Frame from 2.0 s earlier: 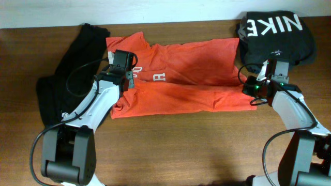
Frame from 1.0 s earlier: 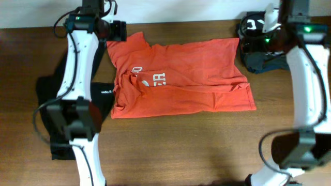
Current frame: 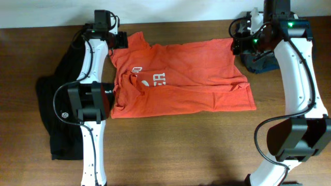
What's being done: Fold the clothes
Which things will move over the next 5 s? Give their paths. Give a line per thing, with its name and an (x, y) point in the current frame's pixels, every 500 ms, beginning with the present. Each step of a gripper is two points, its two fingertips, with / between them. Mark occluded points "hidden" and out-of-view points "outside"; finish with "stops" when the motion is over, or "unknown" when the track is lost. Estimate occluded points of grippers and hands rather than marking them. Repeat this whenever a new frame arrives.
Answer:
robot's left gripper: (114, 42)/(128, 41) (110, 39)/(123, 38) (103, 35)/(116, 34) (104, 39)/(117, 39) (106, 43)/(119, 42) (110, 40)/(114, 39) (108, 30)/(108, 30) (112, 36)/(112, 36) (112, 36)/(112, 36) (112, 36)/(112, 36) (111, 30)/(111, 30)
robot's right gripper: (231, 48)/(252, 49) (231, 48)/(253, 49) (229, 50)/(250, 51) (229, 51)/(250, 51) (229, 51)/(250, 51) (229, 51)/(250, 51) (229, 46)/(250, 46) (223, 41)/(241, 42) (225, 40)/(240, 43) (230, 39)/(235, 41) (240, 27)/(240, 27)

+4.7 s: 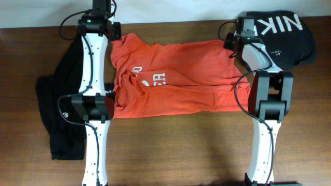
orange-red T-shirt: (179, 78) (179, 82) (178, 85) (178, 88) (178, 86) (181, 82) (180, 85) (179, 89) stops
robot's left gripper: (112, 33)/(112, 33) (105, 26)/(105, 26) (94, 42)/(94, 42) (102, 56)/(102, 56) (104, 55)/(104, 55) (97, 34)/(97, 34) (103, 46)/(103, 46) (109, 57)/(109, 57) (118, 72)/(118, 72) (113, 63)/(130, 66) (109, 82)/(126, 81)
robot's right gripper: (232, 42)/(233, 42) (245, 27)/(245, 27) (256, 49)/(256, 49) (251, 68)/(251, 68) (257, 70)/(257, 70) (266, 41)/(266, 41) (260, 51)/(260, 51) (260, 72)/(260, 72) (256, 74)/(259, 75) (242, 73)/(255, 76) (244, 67)/(258, 70)

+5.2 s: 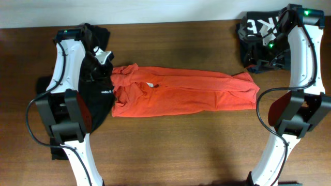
orange-red T-shirt: (179, 91) (179, 91) (179, 91) (179, 91) (178, 91) (177, 91) (176, 92) (173, 92) (170, 92) stops
robot's left gripper: (112, 85)/(112, 85) (111, 94)/(111, 94) (99, 91)/(99, 91) (85, 87)/(92, 85) (85, 80)/(94, 77) (85, 71)/(96, 69) (78, 55)/(91, 54) (78, 55)/(91, 55) (78, 55)/(91, 55) (78, 55)/(91, 55) (80, 58)/(93, 58)
robot's right gripper: (244, 67)/(258, 69) (244, 67)/(258, 69) (244, 67)/(258, 69) (243, 67)/(260, 70) (243, 85)/(259, 89) (243, 95)/(259, 97) (244, 93)/(244, 93) (249, 89)/(250, 89) (204, 83)/(204, 83) (182, 85)/(188, 84) (178, 89)/(189, 86)

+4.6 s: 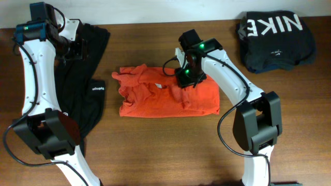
orange-red T-shirt: (168, 92) (168, 92) (168, 92) (169, 92) (169, 92) (166, 92) (161, 91) (159, 91) (157, 90) (159, 89) (165, 89)
robot's left gripper: (78, 55)/(91, 55) (88, 61)/(100, 61) (114, 80)/(128, 82) (120, 91)/(135, 92) (125, 88)/(140, 88) (146, 96)/(147, 96) (127, 91)/(128, 91) (120, 83)/(122, 83) (133, 84)/(135, 85) (152, 78)/(154, 79) (159, 80)/(160, 81)
robot's right gripper: (178, 86)/(186, 84) (184, 86)/(196, 83) (208, 77)/(224, 75) (209, 77)/(225, 75) (209, 77)/(225, 75) (208, 76)/(225, 74) (206, 77)/(208, 77) (186, 90)/(186, 90) (185, 94)/(185, 94) (185, 95)/(185, 95) (180, 91)/(180, 91)

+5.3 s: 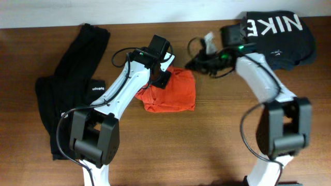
orange-red T-shirt: (168, 89) (169, 87) (170, 86) (170, 86) (170, 87) (172, 88) (174, 90) stops
robot's left gripper: (159, 80)/(161, 81) (170, 72)/(180, 77) (161, 33)/(173, 37) (91, 29)/(105, 29) (64, 35)/(79, 33) (64, 35)/(79, 33) (65, 36)/(79, 34) (64, 35)/(78, 34) (62, 32)/(78, 31) stops
robot's right gripper: (186, 67)/(186, 67) (214, 51)/(214, 51) (219, 56)/(220, 56) (154, 82)/(166, 79) (140, 92)/(152, 85) (160, 99)/(161, 98) (193, 102)/(193, 102) (176, 89)/(187, 85) (165, 92)/(175, 82) (176, 78)/(176, 77) (204, 67)/(205, 67)

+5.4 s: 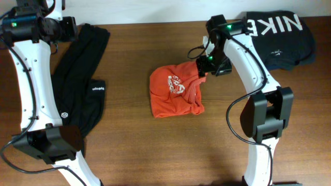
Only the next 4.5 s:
orange-red T-shirt: (176, 90) (174, 91) (172, 91) (170, 91) (178, 67) (209, 27) (260, 8) (275, 17) (277, 25) (279, 27)
robot's left gripper: (61, 32)/(77, 31) (62, 33)/(78, 32) (65, 38)/(80, 36) stops
robot's right gripper: (200, 77)/(216, 75) (195, 76)/(212, 77) (187, 86)/(205, 88) (179, 91)/(182, 92) (183, 77)/(184, 78) (221, 14)/(221, 14) outside/(274, 1) (280, 11)/(280, 12) (282, 18)/(286, 37) (312, 11)/(327, 28)

